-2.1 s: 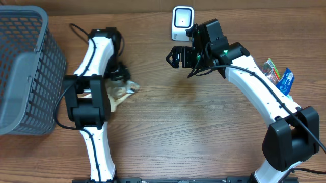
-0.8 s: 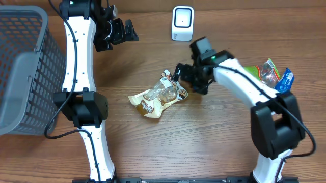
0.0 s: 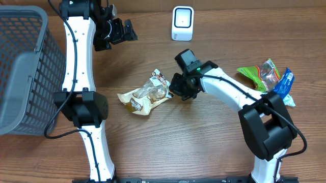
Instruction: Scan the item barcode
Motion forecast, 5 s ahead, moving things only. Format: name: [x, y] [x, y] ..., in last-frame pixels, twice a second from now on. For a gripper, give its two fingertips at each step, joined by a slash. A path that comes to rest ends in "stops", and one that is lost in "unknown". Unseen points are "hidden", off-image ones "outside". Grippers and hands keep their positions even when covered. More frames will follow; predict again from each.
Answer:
beige and clear snack pouch: [146, 95] [146, 95] [135, 91] [137, 90] [133, 90] [132, 88] [146, 87] [159, 89] [171, 91] [178, 91] [179, 88]
robot's right gripper: [175, 92]/[175, 92] [152, 90]/[172, 98] [150, 93]/[161, 99] [149, 96]/[159, 100] [133, 90]/[152, 96] [134, 87]/[150, 90] [159, 91]/[159, 91] [185, 95]/[192, 94] [181, 80]/[201, 84] [172, 90]/[184, 98] [178, 89]/[178, 89]

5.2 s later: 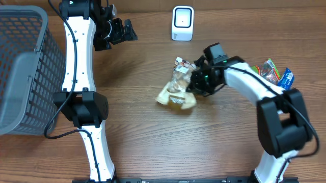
beige and clear snack pouch: [179, 86] [199, 93] [202, 91] [202, 91] [202, 92] [208, 96] [209, 97] [207, 98] [205, 96] [206, 82] [205, 71]
robot's right gripper: [187, 91]/[187, 91] [207, 93]/[207, 93] [195, 86]/[215, 79] [191, 86]/[210, 86] [198, 88]/[208, 88] [197, 90]/[217, 93] [209, 93]/[231, 100] [205, 97]/[224, 105] [207, 101]/[208, 101] [205, 78]/[206, 78] [205, 74]/[205, 74]

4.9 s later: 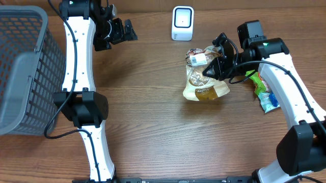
beige and clear snack pouch: [205, 75] [206, 56] [214, 18] [207, 10] [198, 15] [200, 14] [202, 12] [200, 15] [205, 22] [210, 29] [226, 39]
robot's right gripper: [205, 74]/[205, 74] [209, 58]/[210, 58] [215, 7]/[215, 7] [209, 7]/[209, 7] [202, 14]/[203, 14] [204, 11]/[204, 11] [205, 10]/[205, 10] [203, 14]/[203, 14] [199, 15]/[199, 15] [201, 20]/[201, 19] [234, 40]/[234, 40]

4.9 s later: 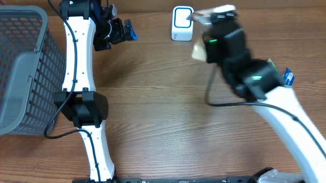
beige and clear snack pouch: [214, 35] [274, 58] [272, 74] stops
robot's left gripper: [113, 46]/[135, 38] [113, 46]/[135, 38] [113, 46]/[135, 38] [113, 46]/[135, 38] [113, 46]/[135, 38] [113, 46]/[135, 38] [113, 46]/[135, 38] [113, 46]/[135, 38] [113, 46]/[135, 38] [113, 46]/[135, 38] [124, 43]/[148, 37]
robot's right gripper: [221, 35]/[221, 35] [278, 61]/[279, 61] [265, 78]/[274, 87] [256, 60]/[277, 68] [238, 99]/[263, 94] [258, 63]/[292, 60] [246, 92]/[277, 87] [238, 104]/[265, 100] stops

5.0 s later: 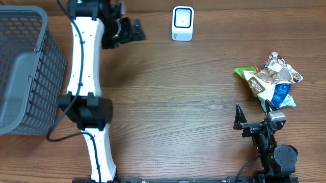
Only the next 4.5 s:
robot's left gripper: [122, 44]/[145, 37] [79, 36]/[120, 42] [39, 43]/[88, 48] [61, 80]/[98, 80] [80, 103]/[111, 103] [91, 106]/[119, 109] stops

